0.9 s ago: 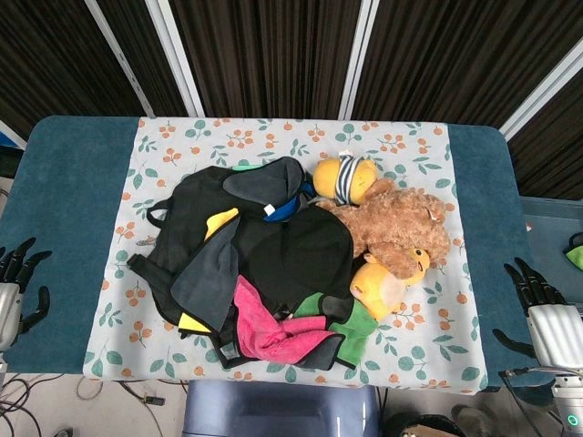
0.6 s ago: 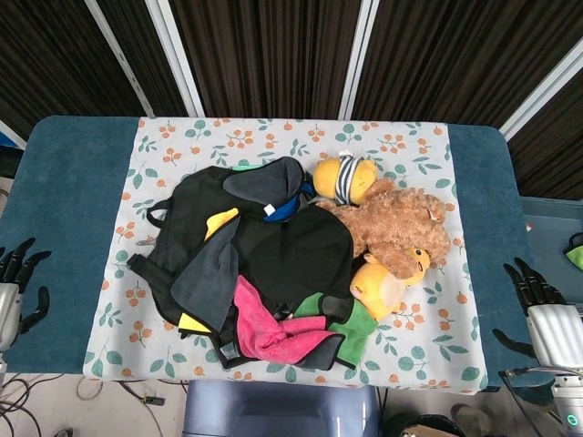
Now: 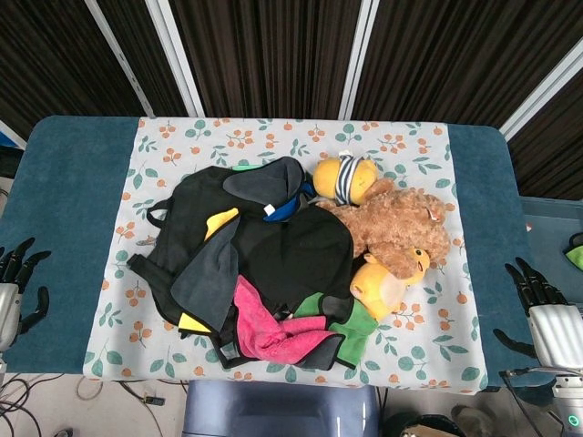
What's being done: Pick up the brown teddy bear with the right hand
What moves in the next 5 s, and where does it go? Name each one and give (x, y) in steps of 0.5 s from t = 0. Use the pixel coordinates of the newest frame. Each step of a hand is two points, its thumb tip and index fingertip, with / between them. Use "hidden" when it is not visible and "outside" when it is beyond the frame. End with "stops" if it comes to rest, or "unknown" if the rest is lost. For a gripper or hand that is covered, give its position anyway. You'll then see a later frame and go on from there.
brown teddy bear: (389, 226) (389, 226) (389, 226) (389, 226) (389, 226) (389, 226) (390, 226) (392, 228) (387, 221) (379, 204) (372, 180)
right robot hand: (495, 330)/(506, 264) (501, 310)/(507, 240) (453, 259)/(442, 188) (403, 243)/(378, 179) (379, 235)/(358, 184) (373, 232)/(355, 188) (378, 235)/(362, 199) (381, 236)/(368, 209) (387, 234)/(373, 202) (395, 223)/(384, 181) (395, 204)/(396, 155)

